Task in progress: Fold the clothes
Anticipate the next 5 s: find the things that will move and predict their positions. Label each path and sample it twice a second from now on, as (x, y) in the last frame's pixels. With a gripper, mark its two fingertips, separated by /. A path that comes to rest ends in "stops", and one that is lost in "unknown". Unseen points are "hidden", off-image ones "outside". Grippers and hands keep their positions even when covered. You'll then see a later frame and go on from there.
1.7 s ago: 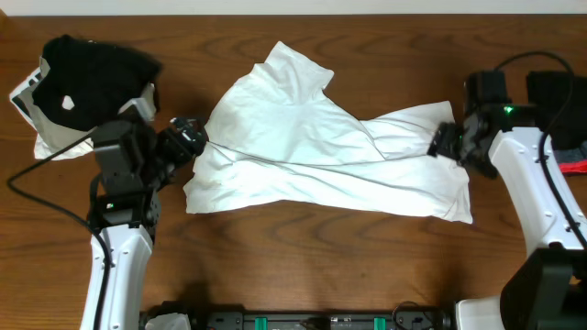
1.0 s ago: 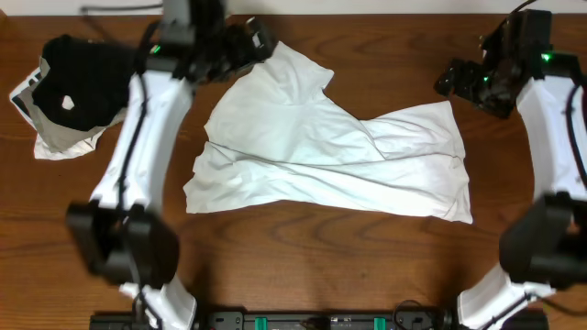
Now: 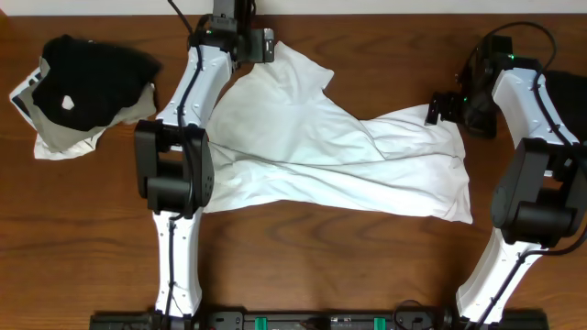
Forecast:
robot's left gripper: (231, 44)/(269, 45) (240, 54)/(277, 56) (249, 66)/(285, 69) (252, 69)/(281, 71) (263, 71)/(270, 72) (265, 72)/(268, 72) (266, 72)/(267, 72) (266, 72)/(267, 72) (265, 70)/(266, 70) (259, 69)/(260, 69) (245, 90)/(245, 90)
robot's right gripper: (427, 123)/(467, 134) (427, 123)/(467, 134) (425, 122)/(464, 134) (427, 121)/(462, 132) (427, 109)/(465, 120) (429, 99)/(468, 103) (424, 105)/(461, 107) (436, 107)/(445, 107) (443, 107)/(443, 107) (443, 115)/(443, 115) (448, 122)/(448, 122)

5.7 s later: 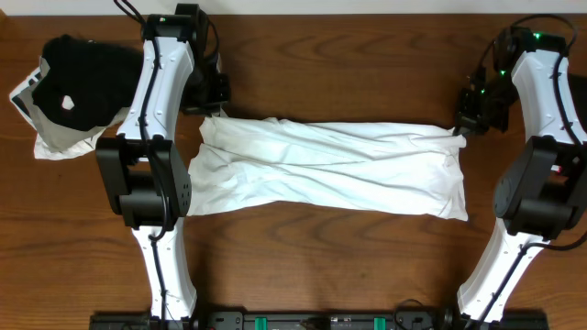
robot's left gripper: (216, 116)/(217, 116) (214, 131)/(215, 131) (212, 143)/(213, 143) (212, 151)/(213, 151) (210, 160)/(216, 160) (208, 174)/(218, 173) (189, 175)/(231, 172) (191, 149)/(232, 145) (262, 136)/(274, 136) (270, 150)/(271, 150) (269, 150)/(269, 150)
robot's right gripper: (456, 135)/(456, 135) (462, 134)/(462, 134) (465, 149)/(465, 149) (463, 158)/(463, 158) (454, 175)/(454, 175) (447, 176)/(448, 176) (445, 175)/(454, 177) (437, 156)/(447, 158) (369, 126)/(390, 128) (348, 126)/(348, 126) (336, 141)/(336, 141)

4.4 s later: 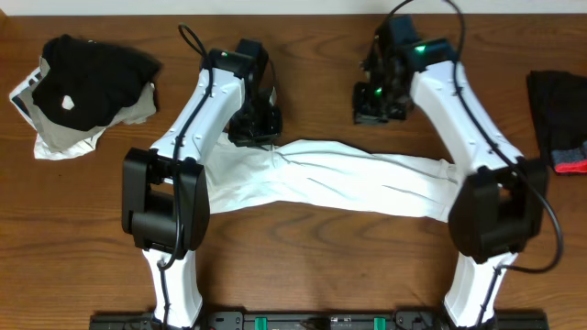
robot's left gripper: (270, 148)/(271, 148) (270, 150)/(271, 150) (267, 149)/(268, 149) (266, 149)/(267, 149) (269, 137)/(270, 137) (286, 140)/(287, 140) (301, 160)/(302, 160) (294, 180)/(295, 180) (285, 169)/(286, 169) (281, 162)/(282, 162) (270, 169)/(271, 169)
robot's right gripper: (355, 121)/(356, 121) (336, 140)/(336, 140) (327, 153)/(327, 153) (332, 179)/(332, 179) (327, 158)/(327, 158) (339, 142)/(339, 142) (340, 144)/(340, 144) (342, 148)/(342, 148) (327, 150)/(327, 150) (305, 155)/(305, 155) (311, 159)/(311, 159)

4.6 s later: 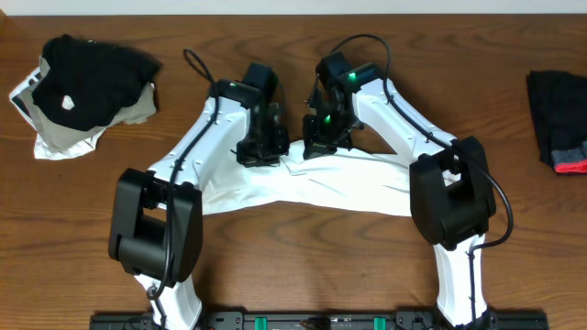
white t-shirt: (323, 177) (323, 178) (322, 178) (322, 179) (331, 182) (339, 184) (352, 183) (356, 182) (356, 182) (355, 182) (343, 180)
robot's left gripper: (277, 163)/(278, 163) (270, 172)/(271, 172) (258, 183)/(259, 182) (230, 178)/(231, 178) (222, 178)/(223, 177) (201, 178)/(202, 177) (197, 159)/(199, 158) (259, 157)/(290, 157) (292, 169)/(305, 169) (297, 177)/(298, 177) (279, 178)/(280, 178)
robot's right gripper: (306, 156)/(306, 156) (314, 163)/(314, 163) (338, 175)/(338, 175) (366, 179)/(366, 179) (389, 192)/(389, 192) (419, 197)/(419, 197) (431, 192)/(431, 192) (442, 161)/(457, 166) (442, 171)/(442, 171) (432, 172)/(432, 172) (431, 173)/(431, 173)

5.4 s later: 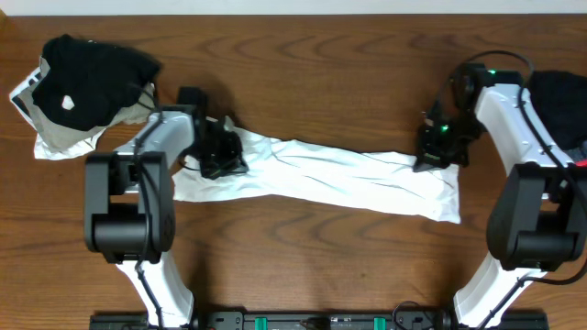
white t-shirt: (310, 174) (291, 173) (272, 171) (258, 170) (251, 170) stops
robot's left gripper: (244, 169)/(245, 169) (205, 170)/(205, 170) (199, 171)/(200, 171) (191, 172)/(191, 172) (186, 173)/(187, 173) (182, 167)/(182, 166) (179, 162)/(179, 162) stops
robot's right gripper: (412, 170)/(412, 170) (370, 161)/(371, 161) (354, 163)/(355, 163) (377, 174)/(377, 174) (415, 170)/(415, 170) (405, 149)/(405, 149) (352, 152)/(353, 152) (384, 156)/(385, 156) (425, 166)/(425, 166) (374, 146)/(395, 148) (376, 150)/(394, 151)

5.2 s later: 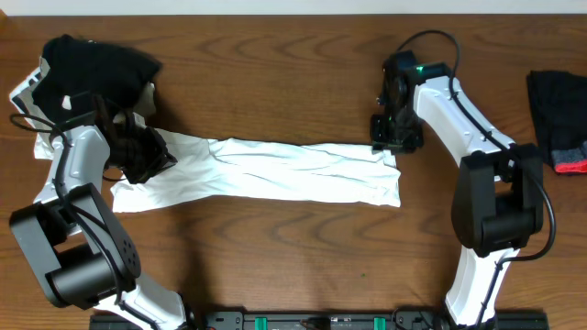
white t-shirt: (251, 170) (251, 170) (273, 170) stops
robot's left gripper: (175, 161)/(176, 160) (175, 161)/(176, 160) (173, 163)/(173, 162) (168, 154)/(170, 152) (153, 135)/(192, 123) (156, 160)/(199, 148) (159, 172)/(201, 158) stops
robot's right gripper: (374, 152)/(390, 153) (383, 160)/(383, 160) (412, 159)/(418, 160) (447, 155)/(466, 158) (455, 151)/(501, 169) (441, 153)/(482, 171) (426, 174)/(460, 191) (427, 173)/(458, 190) (419, 177)/(448, 193) (401, 174)/(427, 186) (388, 172)/(413, 182)

